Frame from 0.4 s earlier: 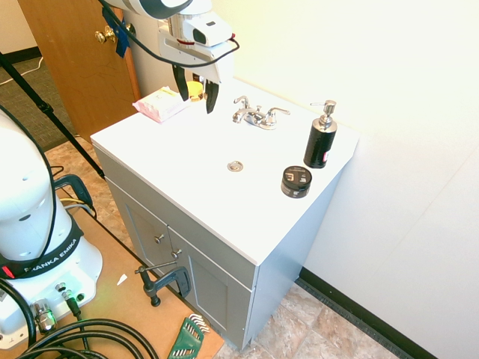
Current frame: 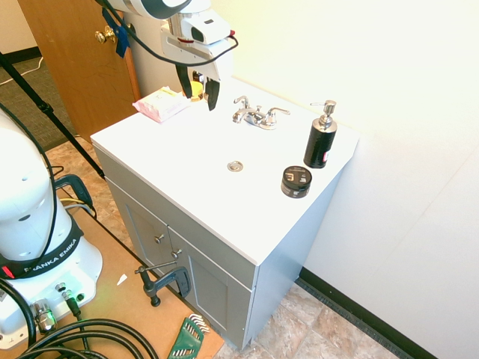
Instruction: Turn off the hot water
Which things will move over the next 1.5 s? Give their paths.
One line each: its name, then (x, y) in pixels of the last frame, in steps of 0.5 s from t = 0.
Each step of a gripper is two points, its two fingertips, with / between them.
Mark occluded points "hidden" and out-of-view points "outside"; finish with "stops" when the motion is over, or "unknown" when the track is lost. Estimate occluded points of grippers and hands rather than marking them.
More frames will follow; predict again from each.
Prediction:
gripper: (212, 105)/(191, 93) (240, 97)/(223, 89) (247, 105)/(232, 97) (250, 110)/(236, 101)

